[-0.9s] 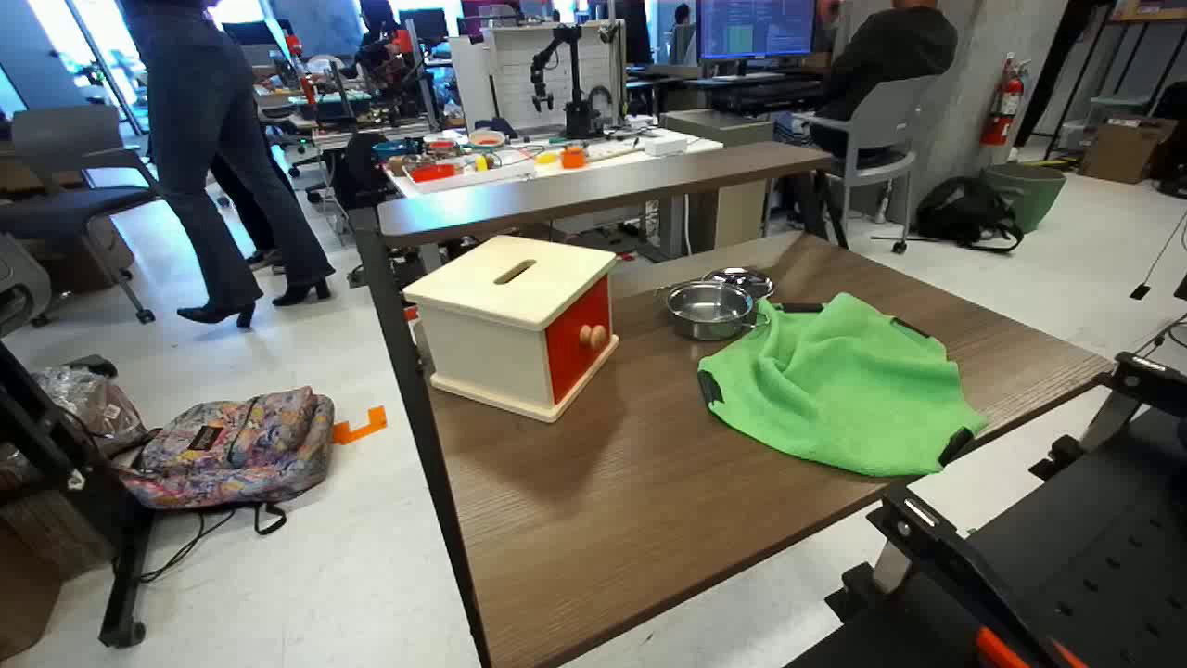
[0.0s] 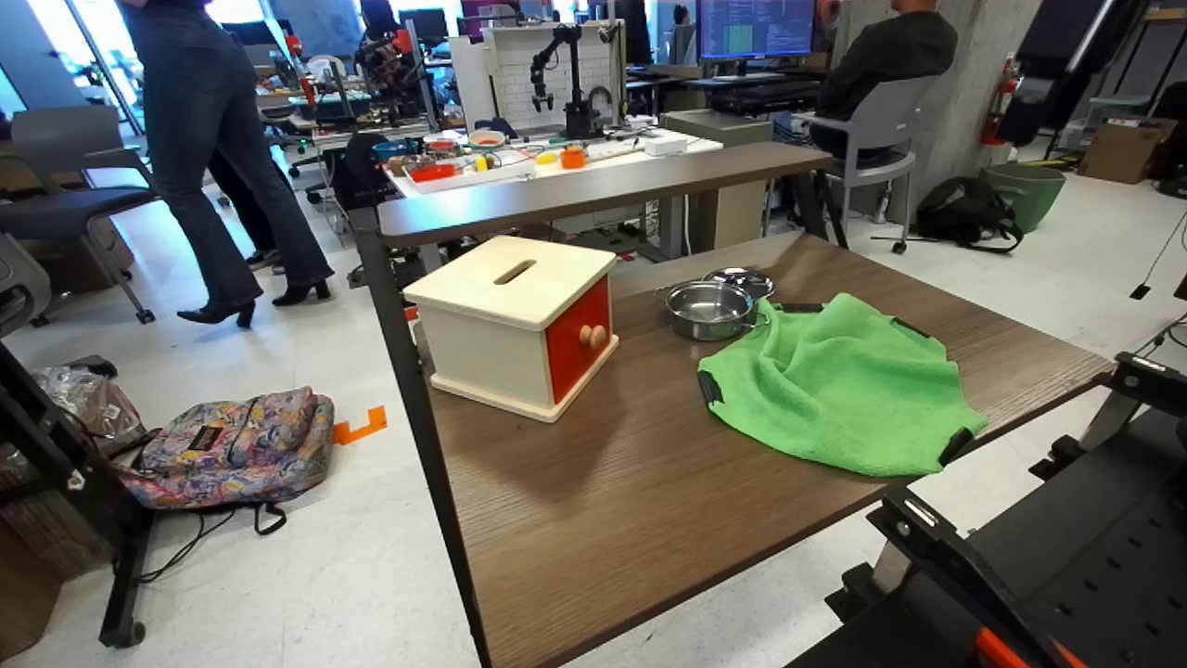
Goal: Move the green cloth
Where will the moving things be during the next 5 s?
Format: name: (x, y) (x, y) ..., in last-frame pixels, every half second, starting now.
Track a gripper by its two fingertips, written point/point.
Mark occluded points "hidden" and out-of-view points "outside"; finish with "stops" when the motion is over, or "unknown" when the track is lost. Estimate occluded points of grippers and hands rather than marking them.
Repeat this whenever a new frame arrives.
green cloth: (840, 386) (840, 386) (840, 386) (840, 386) (840, 386) (852, 372) (871, 350) (875, 331) (862, 316) (849, 302) (838, 297)
robot gripper: outside outside (879, 403)/(911, 364) (873, 397)/(903, 358) (863, 401)/(891, 360) (874, 390)/(898, 357) (899, 363)/(917, 347) (901, 341)/(917, 333) (877, 324)/(896, 316) (854, 307)/(875, 299) (843, 293)/(874, 278)

